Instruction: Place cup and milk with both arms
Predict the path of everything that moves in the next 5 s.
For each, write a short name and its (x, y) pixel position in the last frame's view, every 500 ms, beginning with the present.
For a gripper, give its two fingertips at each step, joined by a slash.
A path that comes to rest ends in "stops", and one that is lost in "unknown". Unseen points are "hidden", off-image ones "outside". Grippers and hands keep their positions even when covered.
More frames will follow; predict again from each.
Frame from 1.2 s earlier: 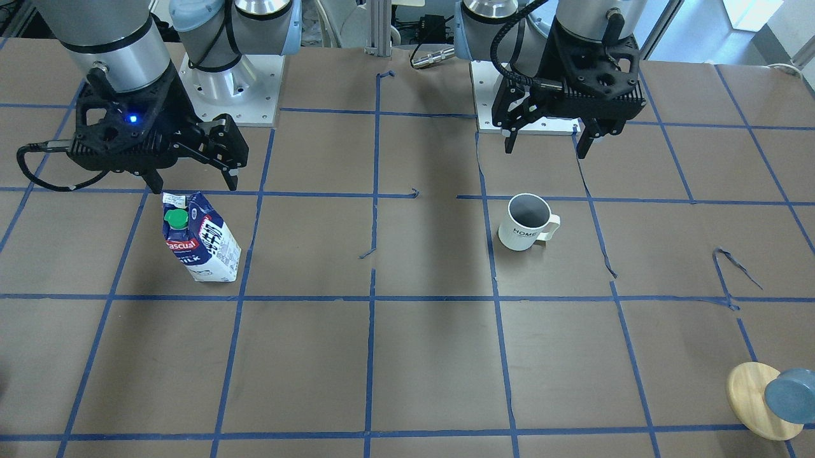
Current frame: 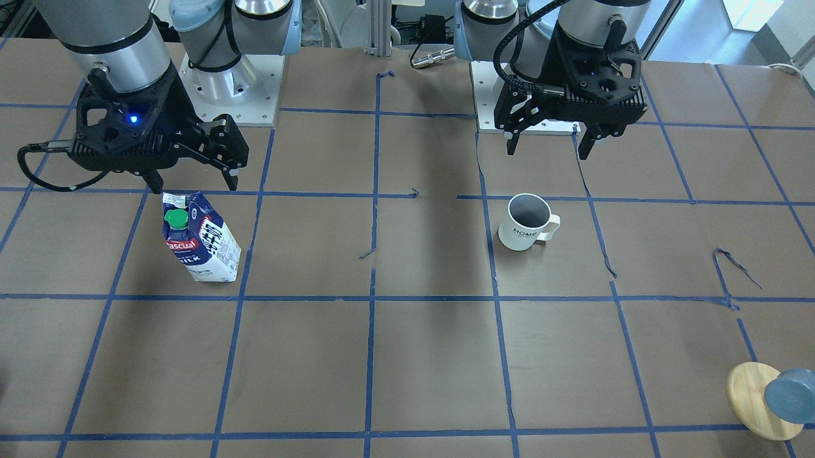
white mug: (526, 223) (526, 223) (526, 223) (526, 223) (526, 223) (526, 223) (523, 224) (520, 226) (507, 227) (447, 224) (388, 221)
robot's left gripper: (579, 155)/(513, 152) (577, 150)/(512, 146) (576, 147)/(511, 142) (572, 152)/(508, 147) (547, 190)/(496, 187) (528, 198)/(485, 196) (514, 203)/(490, 201) (505, 211)/(502, 211) (494, 217)/(491, 218) (415, 227)/(413, 228) (360, 217)/(358, 218)
robot's right gripper: (232, 188)/(164, 190) (232, 188)/(164, 190) (233, 188)/(165, 190) (230, 190)/(163, 192) (227, 198)/(165, 200) (219, 212)/(163, 217) (220, 215)/(167, 221) (215, 217)/(169, 222) (200, 220)/(181, 221) stops

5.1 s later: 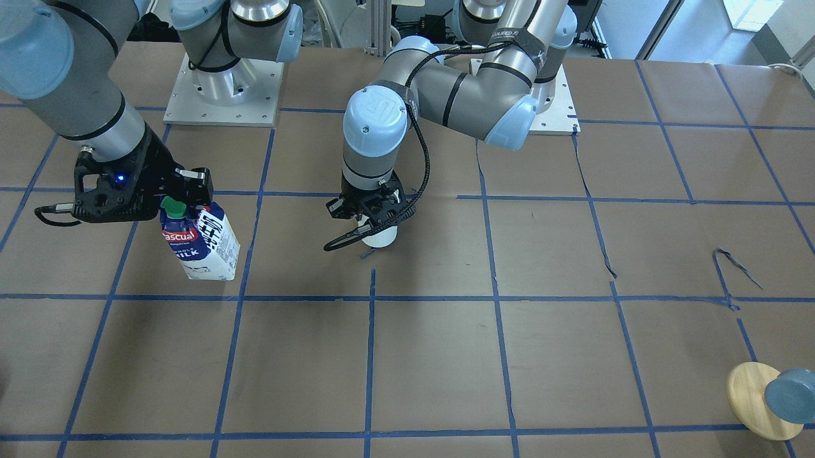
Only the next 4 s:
blue and white milk carton: (200, 235) (243, 220) (286, 205) (308, 204) (321, 211) (334, 218) stops
robot's left gripper: (360, 216)/(358, 217) (383, 220)/(357, 230) (454, 207)/(402, 209) (527, 171)/(469, 164) (540, 141)/(480, 132) (541, 132)/(481, 123) (556, 136)/(495, 128) (581, 146)/(515, 141) (582, 149)/(516, 143)
robot's right gripper: (199, 214)/(182, 215) (218, 208)/(201, 208) (282, 182)/(266, 183) (328, 175)/(313, 176) (337, 193)/(323, 194) (338, 195)/(324, 196) (340, 193)/(324, 194) (349, 194)/(313, 195) (326, 200)/(265, 203)

